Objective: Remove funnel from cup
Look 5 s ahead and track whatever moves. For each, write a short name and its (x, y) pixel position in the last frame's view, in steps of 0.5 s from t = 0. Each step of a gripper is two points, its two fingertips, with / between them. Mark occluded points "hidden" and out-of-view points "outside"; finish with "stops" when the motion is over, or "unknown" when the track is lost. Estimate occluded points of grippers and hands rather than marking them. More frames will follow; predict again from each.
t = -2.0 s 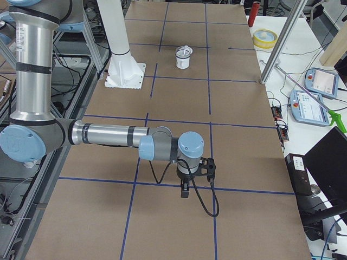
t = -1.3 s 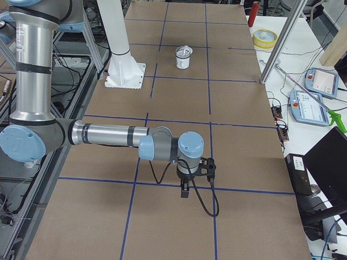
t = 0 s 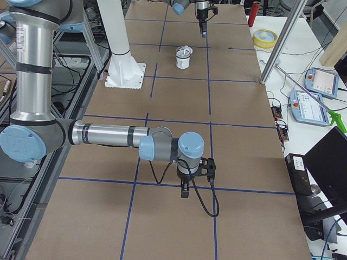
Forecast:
clear glass funnel: (183, 54) (183, 54) (183, 54) (183, 53) (184, 50) (186, 46) (197, 39) (213, 35) (223, 45) (225, 51) (224, 53)
robot's left gripper: (200, 36)/(202, 39) (186, 51)/(189, 57) (181, 56)/(183, 62) (180, 57)/(182, 63) (180, 58)/(181, 59) (185, 53)/(185, 53) (198, 36)/(198, 36) (217, 32)/(218, 32) (228, 42)/(229, 41) (227, 49)/(228, 48) (226, 51)/(226, 50)

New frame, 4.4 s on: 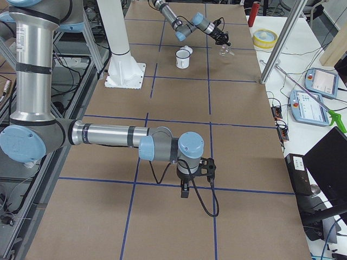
robot's left gripper: (228, 47)/(228, 47) (226, 51)/(226, 50) (223, 51)/(229, 47) (218, 47)/(225, 44) (209, 39)/(213, 42) (199, 33)/(199, 39) (188, 36)/(187, 41) (187, 42)/(188, 47) (186, 45)/(187, 50) stops

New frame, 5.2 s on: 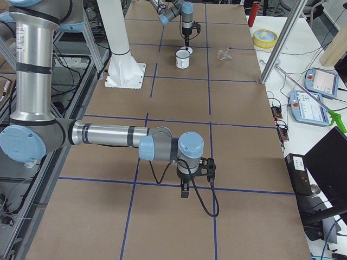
white lid with knob: (186, 50) (186, 50) (187, 46) (187, 42) (187, 39) (185, 42) (182, 49) (182, 51) stops
robot's left gripper: (185, 48)/(185, 52) (185, 48)/(185, 51) (185, 48)/(185, 50) (186, 40)/(186, 42) (186, 33)/(187, 35) (182, 42)/(184, 45) (181, 48)/(182, 50) (181, 49)/(182, 51) stops

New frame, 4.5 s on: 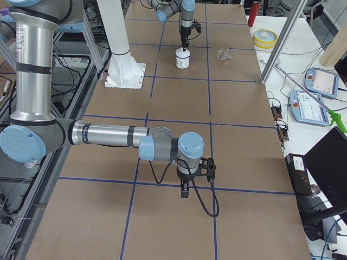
robot's left gripper: (182, 50)/(183, 53) (182, 50)/(183, 53) (183, 44)/(186, 50) (199, 20)/(198, 25) outside/(201, 3) outside/(191, 2) stops

